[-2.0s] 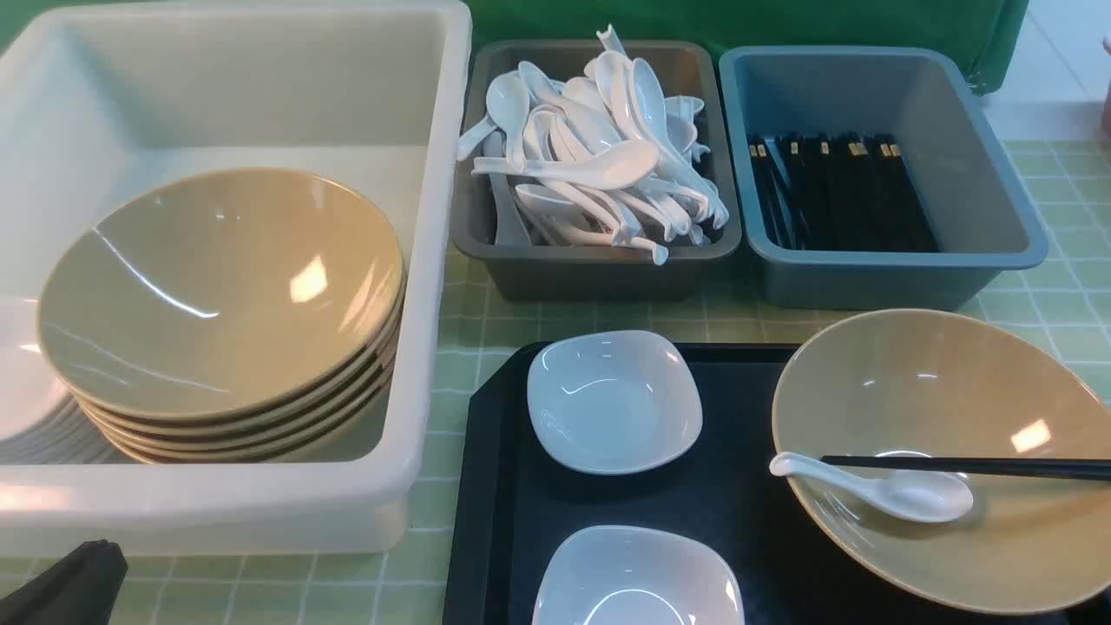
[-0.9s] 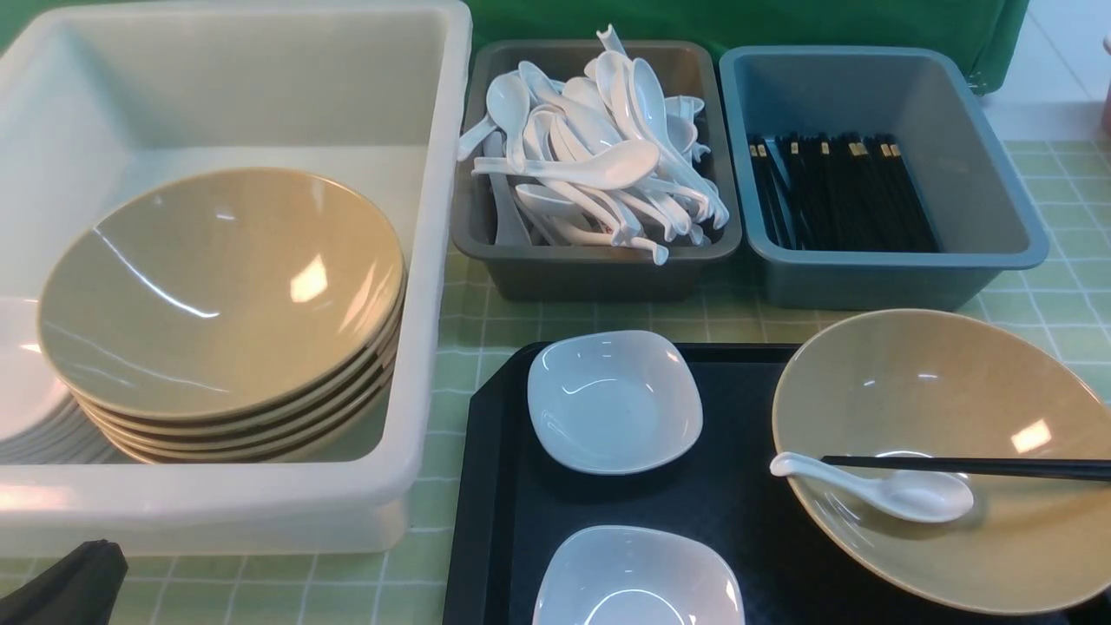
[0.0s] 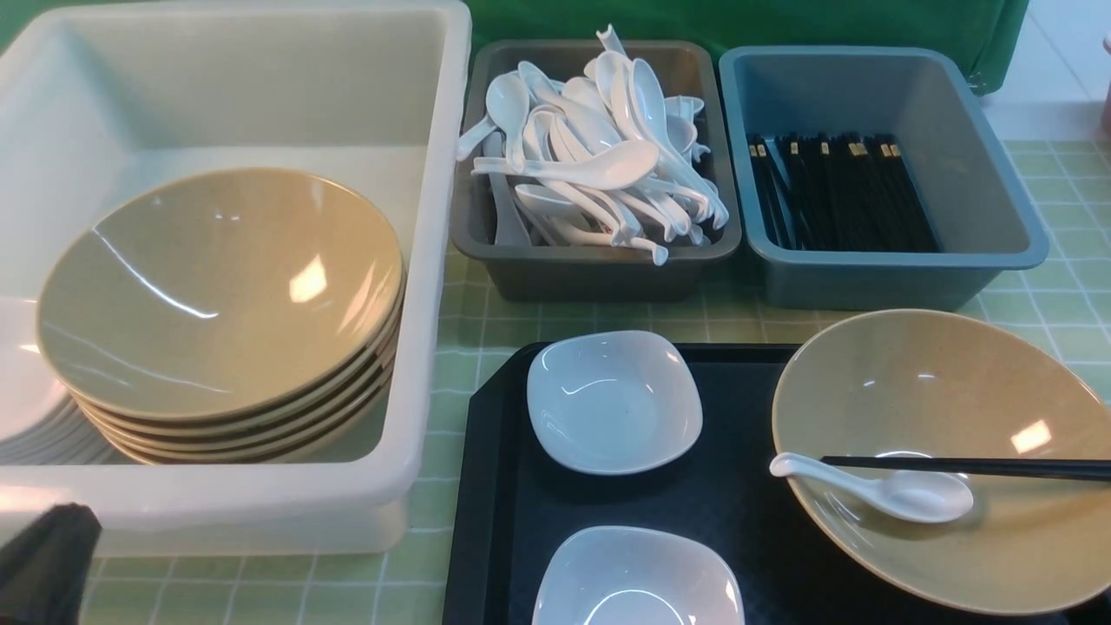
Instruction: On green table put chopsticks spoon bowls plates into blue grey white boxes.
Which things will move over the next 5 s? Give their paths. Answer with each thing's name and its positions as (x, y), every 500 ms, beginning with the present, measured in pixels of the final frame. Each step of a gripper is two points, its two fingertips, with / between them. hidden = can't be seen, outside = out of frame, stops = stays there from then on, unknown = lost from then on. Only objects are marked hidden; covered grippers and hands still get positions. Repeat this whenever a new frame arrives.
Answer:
robot's left gripper: (92, 521)/(92, 521) (54, 481)/(54, 481) outside outside outside outside outside outside (88, 124)/(88, 124) (372, 415)/(372, 415) (394, 403)/(394, 403)
robot's right gripper: outside outside outside outside outside outside outside outside outside (1064, 333)/(1090, 306) (1050, 483)/(1052, 423)

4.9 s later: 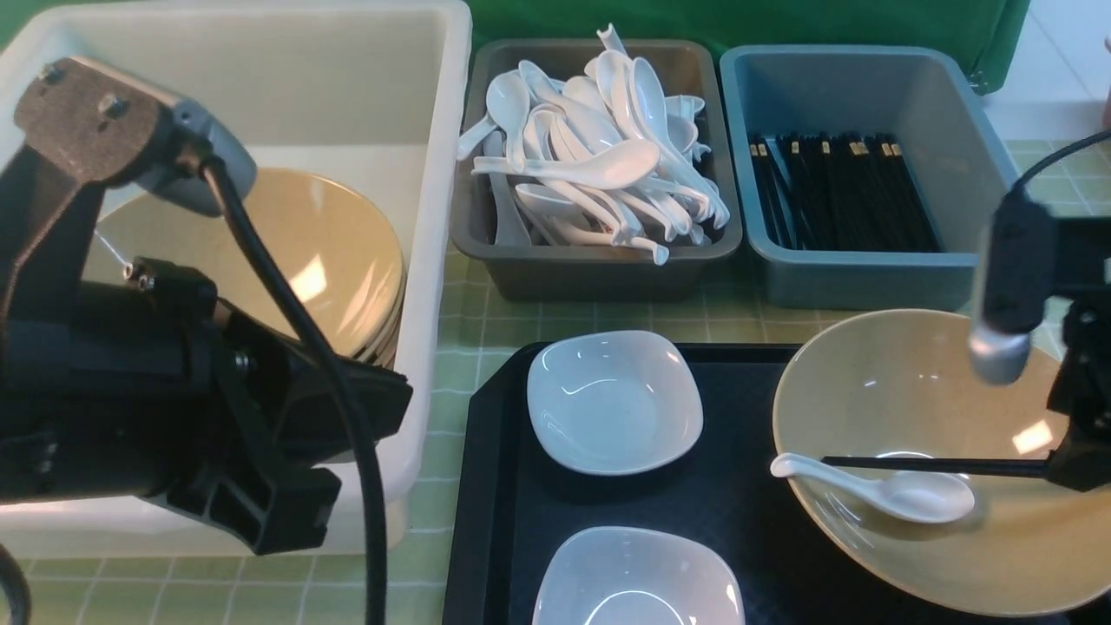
black chopsticks: (976, 467) (976, 467) (986, 439) (981, 292) (849, 132) (840, 165) (833, 191) stops
white soup spoon: (885, 490) (885, 490) (885, 490) (885, 490) (885, 490) (885, 490) (880, 473) (856, 392) (832, 311) (769, 214) (587, 83)
robot's left gripper: (394, 402)/(394, 403) (392, 411)/(392, 411) (393, 407)/(393, 407) (399, 369)/(399, 369) (406, 325)/(406, 326) (408, 344)/(408, 344) (394, 414)/(394, 414) (379, 472)/(379, 472) (379, 472)/(379, 472) (382, 458)/(382, 458) (383, 456)/(383, 456)
robot's right gripper: (1062, 474)/(1068, 415) (1027, 511)/(1024, 460) (1031, 482)/(1030, 466) (930, 287)/(934, 274) (822, 108)/(833, 107) (838, 135)/(871, 143) (889, 335)/(896, 274) (877, 508)/(861, 434) (850, 481)/(846, 459) (737, 146)/(747, 135) (572, 31)/(590, 30)

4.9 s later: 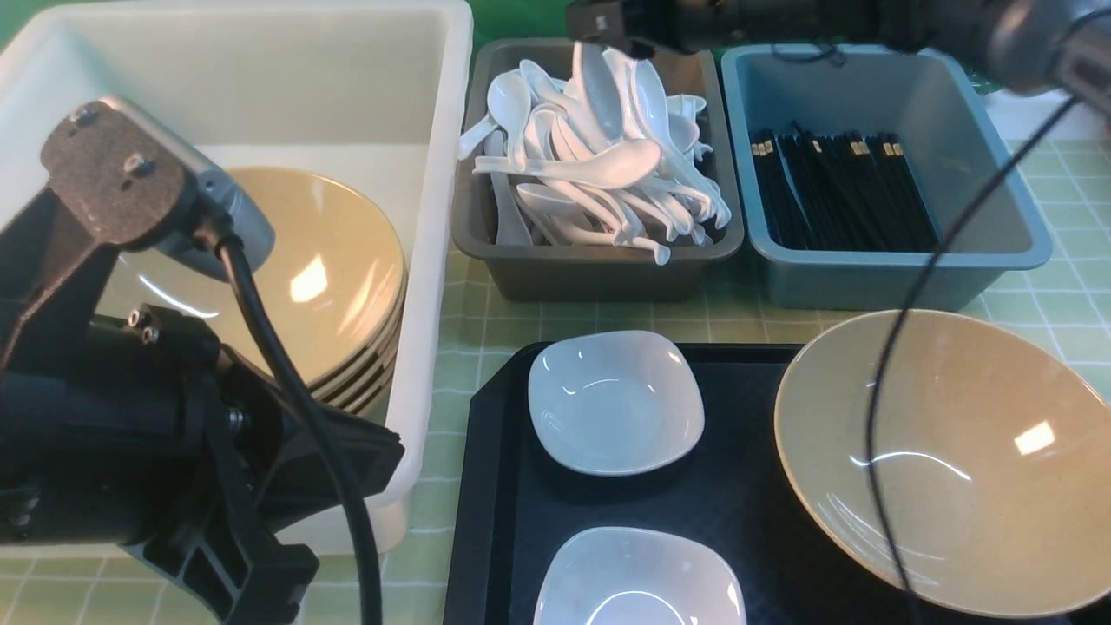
white soup spoon: (595, 83) (551, 82) (516, 82) (516, 82) (516, 82) (516, 82) (516, 82) hidden (516, 82) stops
large tan bowl: (958, 462) (958, 462) (958, 462) (958, 462) (958, 462) (958, 464) (892, 364) (588, 208) (272, 226) (247, 247) (223, 269)
robot's left gripper: (383, 456)/(383, 456) (383, 456)/(383, 456) (408, 485)/(408, 485) (541, 498)/(547, 501) (719, 433)/(784, 447) (779, 418)/(828, 422) (779, 360)/(782, 360) (395, 114)/(398, 113) (10, 238)/(12, 236) (53, 326)/(65, 315) outside/(60, 334)
robot's right gripper: (581, 20)/(597, 18) (551, 45)/(587, 42) outside (1103, 366)/outside outside outside (1091, 507)/outside (825, 331)/(826, 326) (529, 373)/(531, 368) (510, 363)/(515, 350) (562, 359)/(578, 332)

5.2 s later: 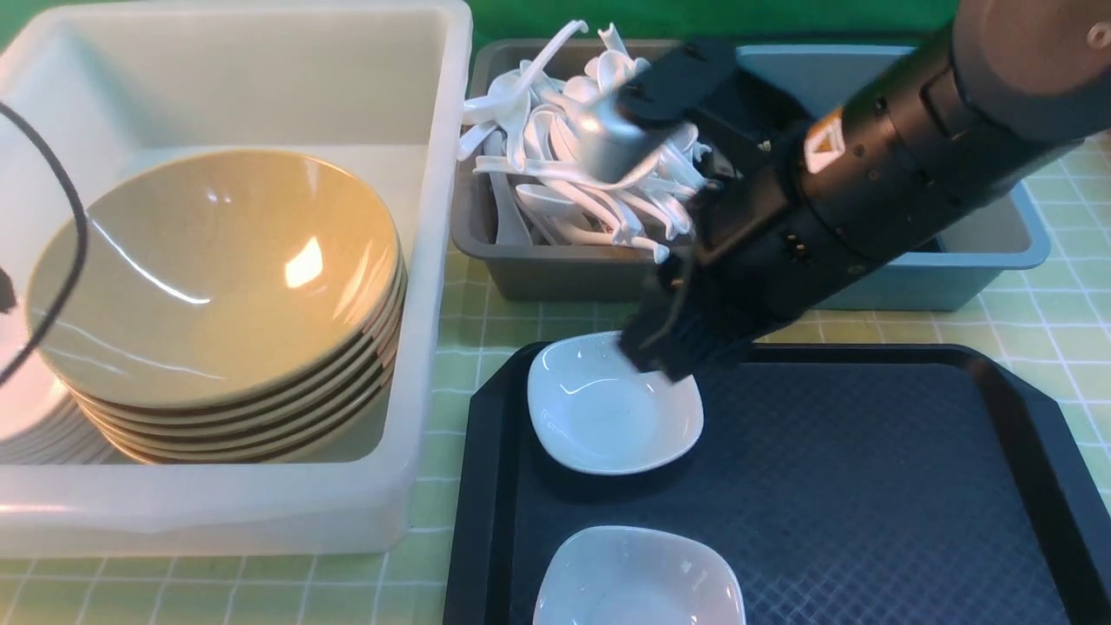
small white square dish: (614, 401) (614, 401) (614, 401) (700, 423) (869, 520) (881, 558) (884, 566) (884, 566) (884, 566) (885, 569) (863, 434)
robot's left gripper: outside/(7, 294) (254, 288)/(332, 317) (352, 374)/(411, 416) (352, 375)/(411, 416) (352, 376)/(412, 415) (352, 374)/(412, 413) (372, 372)/(433, 400) (648, 380)/(697, 423) (824, 429)/(862, 473) (847, 518)/(864, 537) (825, 363)/(827, 364)
robot's right gripper: (621, 347)/(646, 324) (709, 369)/(747, 369) (661, 389)/(688, 393) (757, 342)/(762, 343) (945, 506)/(951, 507) (954, 569)/(975, 572) (982, 456)/(1052, 436) (1031, 469)/(1089, 422) (1051, 510)/(1107, 449) (1072, 536)/outside (1047, 555)/(1084, 455)

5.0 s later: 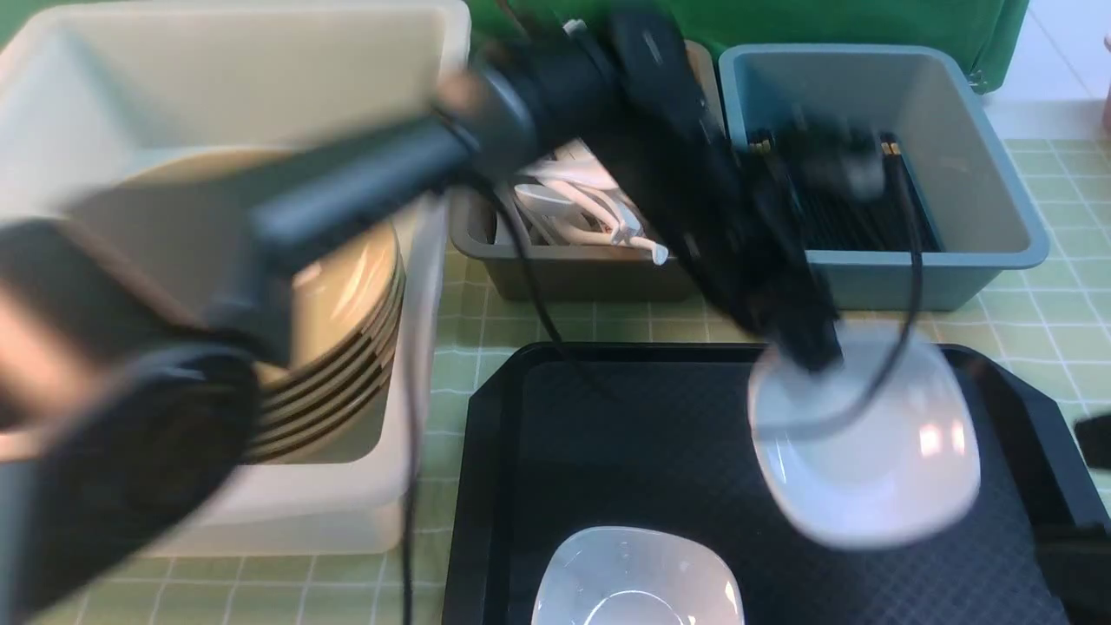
small white square dish: (863, 434) (469, 52) hidden hidden hidden (10, 361) (10, 361) hidden hidden hidden (10, 361)
small white square dish: (637, 599) (637, 599) hidden hidden hidden (637, 599) (637, 599) (637, 599) (637, 599) (632, 583) (527, 434)
robot's left gripper: (825, 363)/(827, 364) outside outside outside outside (182, 270)/(274, 278) (604, 389)/(616, 469) (650, 450)/(650, 520) (644, 481)/(647, 551) (640, 563)/(640, 571) (568, 369)/(569, 371)
robot's right gripper: (1047, 555)/(1084, 455) (954, 287)/(950, 261) (528, 580)/(527, 572) outside/(504, 617) (495, 609)/(494, 593) (867, 426)/(870, 408) (1024, 554)/(1026, 526) (1034, 580)/(1035, 547) (1026, 563)/(1028, 525) (1019, 524)/(1023, 485) (923, 461)/(929, 424)

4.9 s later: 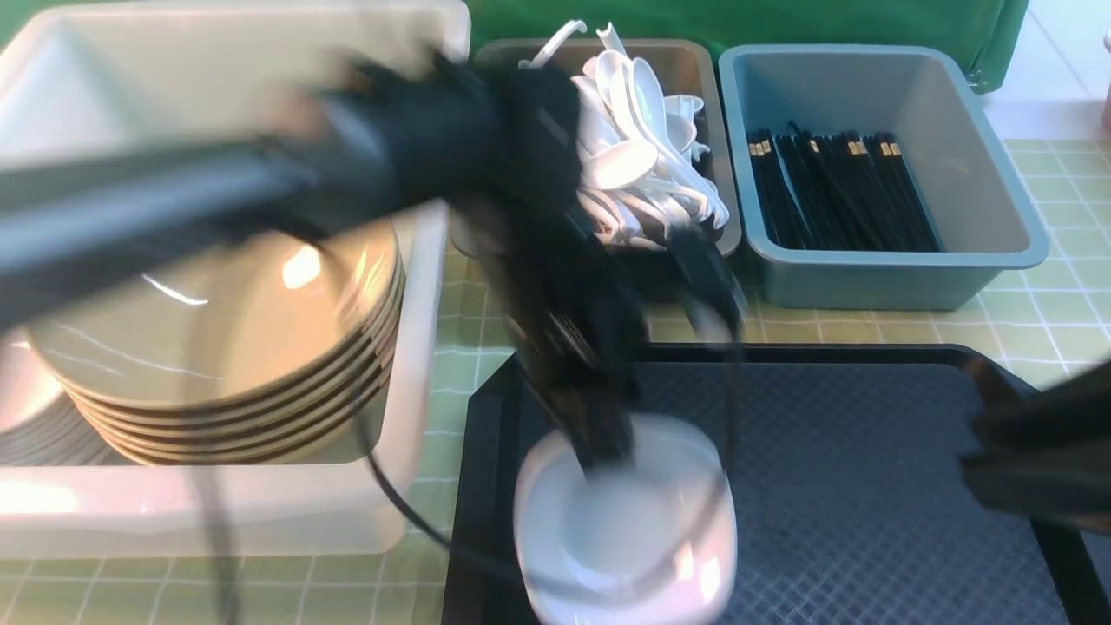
small white square dish: (625, 521) (187, 211) (6, 353) stops
robot's left gripper: (614, 450)/(615, 452) outside outside outside outside (292, 141)/(342, 153) (184, 405)/(184, 405) (110, 593)/(110, 593) (88, 588)/(88, 589) outside (99, 561)/(99, 561)
robot's right gripper: (970, 479)/(977, 440) (592, 369)/(593, 354) (352, 456)/(353, 451) (373, 461)/(374, 452) (577, 287)/(580, 280) (907, 259)/(916, 252) outside outside outside stops

